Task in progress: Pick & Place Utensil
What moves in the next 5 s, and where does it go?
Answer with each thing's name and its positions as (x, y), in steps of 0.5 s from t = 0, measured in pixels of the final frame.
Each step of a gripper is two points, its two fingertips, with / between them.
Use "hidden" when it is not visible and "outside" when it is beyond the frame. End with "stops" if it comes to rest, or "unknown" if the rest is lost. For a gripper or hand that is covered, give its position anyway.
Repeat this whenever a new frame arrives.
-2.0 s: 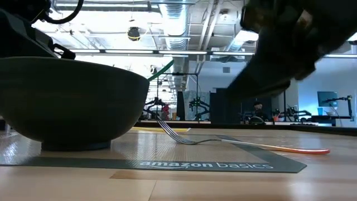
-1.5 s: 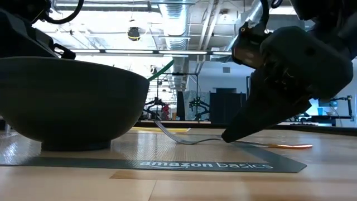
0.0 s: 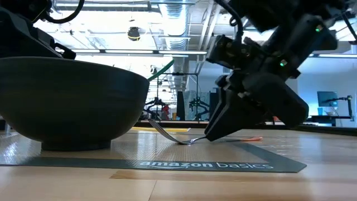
fork with orange handle: (205, 137) (197, 136) (199, 129) (237, 127) (267, 138) (268, 138) (270, 138) (271, 138) (272, 138) (272, 138) (271, 132)
large black bowl: (74, 103) (71, 103) (66, 103) stops
green-handled utensil: (137, 87) (134, 87) (127, 88) stops
robot's right gripper: (207, 140)/(205, 136) (189, 164)/(187, 160) (173, 160)/(172, 159) (206, 99)/(206, 99) (213, 91)/(213, 91) (236, 116)/(241, 117) (242, 137)/(248, 137) (245, 125)/(250, 125) (256, 130)/(262, 130) (253, 130)/(259, 130) (254, 148)/(258, 147)

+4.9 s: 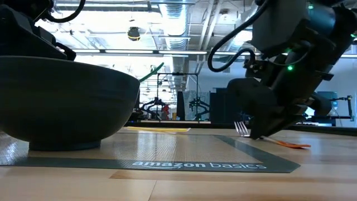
fork with orange handle: (272, 138) (266, 105) (263, 87) hidden (134, 38) (136, 38) (141, 38) (142, 46) (139, 57) (123, 46) (118, 36)
robot's left gripper: (61, 57)/(60, 57) (61, 57)/(60, 57) (61, 56)/(60, 55) (61, 54)/(61, 53) (56, 56)/(55, 56) (55, 60)/(54, 59) (64, 67)/(63, 67) (83, 72)/(83, 72) (81, 73)/(81, 73) (80, 74)/(80, 74) (84, 74)/(83, 74)
robot's right gripper: (253, 148)/(259, 147) (255, 139)/(256, 139) (208, 45)/(208, 45) outside (99, 38)/(99, 38) (104, 50)/(104, 50) (108, 50)/(109, 51) (115, 59)/(115, 59) (103, 62)/(103, 62) (101, 62)/(101, 62) (103, 35)/(103, 35)

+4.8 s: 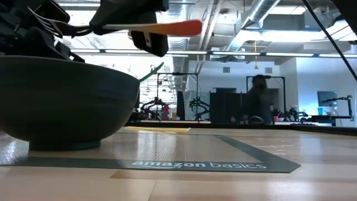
fork with orange handle: (116, 26) (120, 50) (121, 63) (121, 77) (122, 85) stops
green-handled utensil: (127, 88) (127, 88) (124, 89) (120, 91) stops
robot's left gripper: (82, 74)/(82, 74) (84, 74)/(83, 74) (83, 74)/(83, 74) (81, 80)/(81, 80) (81, 80)/(81, 80) (87, 46)/(84, 44) (101, 9)/(97, 4) (115, 40)/(116, 39) (111, 79)/(112, 78) (102, 100)/(104, 100) (109, 79)/(109, 78)
robot's right gripper: (96, 27)/(96, 27) (101, 53)/(101, 53) (101, 82)/(103, 85) (81, 80)/(84, 84) (66, 35)/(74, 49) outside/(139, 8) (203, 2)/(199, 10) (195, 48)/(195, 51) (190, 74)/(191, 77) (184, 71)/(185, 75) (184, 72)/(185, 75)

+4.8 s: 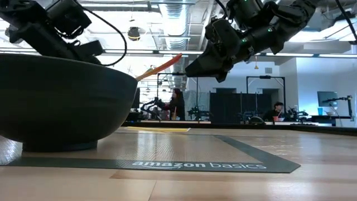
long yellow straw: (150, 129) (150, 129) (150, 129) (150, 129) (149, 129) (154, 129) (155, 70) (151, 52) (143, 50) (131, 41) (92, 3)
robot's left gripper: (106, 95)/(106, 95) (76, 61)/(76, 61) (43, 88)/(43, 88) (47, 86)/(44, 85) (69, 54)/(67, 49) (76, 46)/(75, 41) (107, 34)/(103, 29) (149, 50)/(147, 51) (149, 56)/(148, 57) (141, 59)/(141, 59) outside
robot's right gripper: (184, 71)/(185, 74) (184, 72)/(185, 75) (184, 71)/(185, 76) (181, 99)/(184, 103) (165, 132)/(171, 129) (168, 136)/(169, 136) (170, 69)/(170, 69) (169, 53)/(169, 53) (170, 53)/(171, 54) (174, 47)/(175, 51) (196, 56)/(198, 60)

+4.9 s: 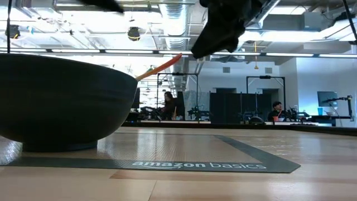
long yellow straw: (106, 1) (36, 11) (44, 2) (61, 20) (80, 29) (93, 30) (97, 30) (95, 31) (93, 29) stops
robot's left gripper: (122, 13)/(122, 13) (86, 3)/(86, 3) outside outside (101, 13)/(101, 13) (106, 33)/(106, 33) (100, 35)/(100, 35) (100, 35)/(100, 35) (100, 34)/(100, 34) (100, 31)/(100, 30) (100, 30)/(100, 30)
robot's right gripper: (191, 54)/(193, 58) (192, 50)/(194, 54) (148, 18)/(151, 24) (143, 19)/(146, 26) (143, 18)/(146, 25) (144, 23)/(148, 29) (128, 18)/(131, 23) outside/(111, 2) (110, 3)/(110, 4) (109, 1)/(111, 4) (109, 6)/(111, 9)

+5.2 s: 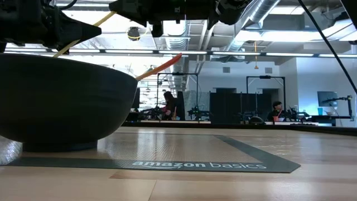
long yellow straw: (90, 29) (91, 30) (91, 31) (87, 32) (83, 36) (85, 58) stops
robot's left gripper: (100, 31)/(100, 30) (101, 35)/(101, 33) (103, 28)/(102, 23) (102, 17)/(102, 11) (99, 17)/(99, 11) (99, 18)/(100, 13) outside outside outside outside outside
robot's right gripper: (110, 7)/(110, 8) (109, 3)/(109, 4) (109, 7)/(109, 7) outside outside/(100, 0) outside outside outside outside (256, 3)/(255, 6) (266, 2)/(263, 4)

